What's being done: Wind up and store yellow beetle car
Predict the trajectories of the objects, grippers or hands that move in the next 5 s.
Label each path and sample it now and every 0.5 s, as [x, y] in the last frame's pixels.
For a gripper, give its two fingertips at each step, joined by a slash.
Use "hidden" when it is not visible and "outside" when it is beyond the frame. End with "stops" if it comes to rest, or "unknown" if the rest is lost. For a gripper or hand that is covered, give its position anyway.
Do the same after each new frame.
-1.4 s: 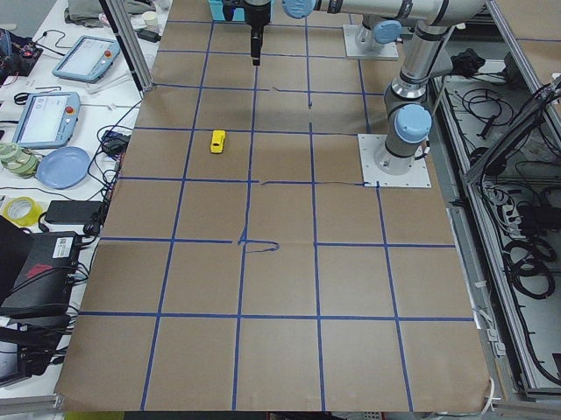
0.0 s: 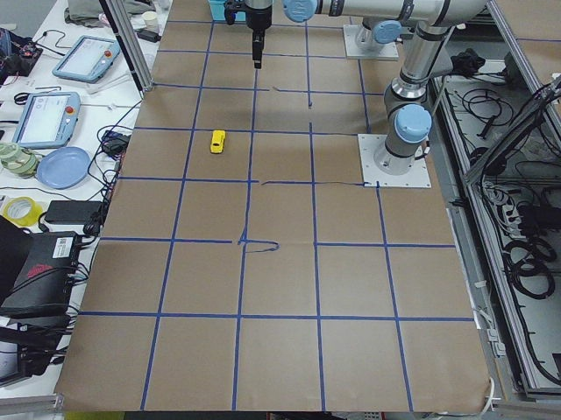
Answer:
robot's left gripper: [258, 69]/[260, 51] [258, 68]/[259, 51] [258, 68]/[259, 51] [258, 69]/[259, 52] [258, 69]/[259, 52] [257, 70]/[259, 52] [248, 82]/[244, 64] [243, 104]/[226, 89] [237, 115]/[215, 106] [233, 127]/[210, 122] [226, 134]/[204, 131]

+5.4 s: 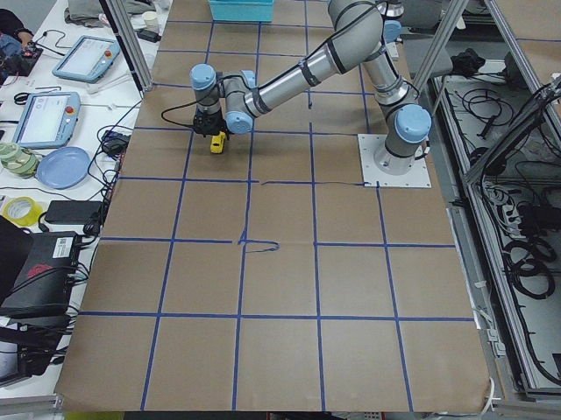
yellow beetle toy car: [217, 142] [216, 141] [215, 140] [217, 119] [220, 113] [220, 119] [218, 129] [215, 139] [214, 151] [213, 155] [218, 120]
robot's left gripper: [228, 138]/[206, 136] [228, 139]/[209, 138] [222, 138]/[212, 137] [221, 115]/[210, 114] [226, 107]/[216, 107] [227, 114]/[217, 114] [223, 124]/[213, 123] [222, 138]/[212, 137] [220, 149]/[210, 148] [219, 160]/[209, 159] [219, 158]/[203, 156]

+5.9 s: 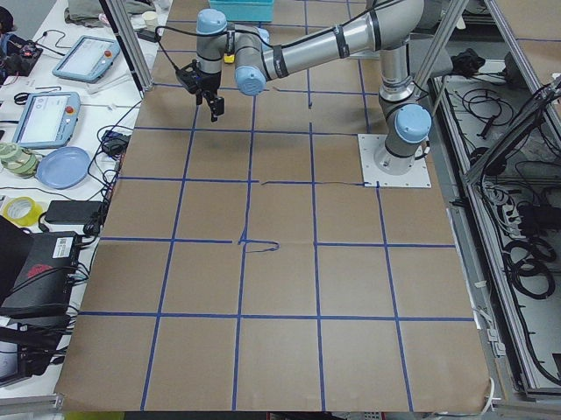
yellow beetle toy car: [229, 56] hidden hidden hidden hidden hidden hidden hidden [238, 26] [237, 12] hidden
robot's left gripper: [214, 122]/[199, 107] [224, 102]/[218, 85] [241, 93]/[237, 77] [258, 79]/[256, 60] [265, 77]/[263, 57] [263, 86]/[262, 68] [261, 81]/[260, 62] stops
robot's right gripper: outside outside outside [244, 6]/outside [243, 9]/[226, 5] [243, 19]/[225, 17] [244, 25]/[227, 25] [244, 27]/[228, 27] [241, 28]/[233, 28] [242, 13]/[234, 12] outside

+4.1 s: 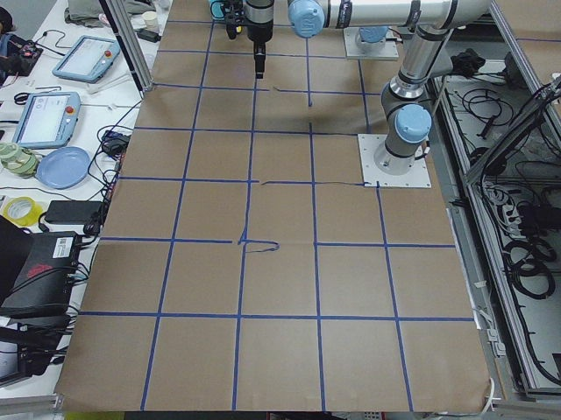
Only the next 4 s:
yellow beetle toy car: [238, 26] [237, 6] hidden hidden hidden hidden hidden hidden hidden
robot's right gripper: [241, 26]/[233, 26] [242, 6]/[233, 5] outside outside outside outside outside outside outside

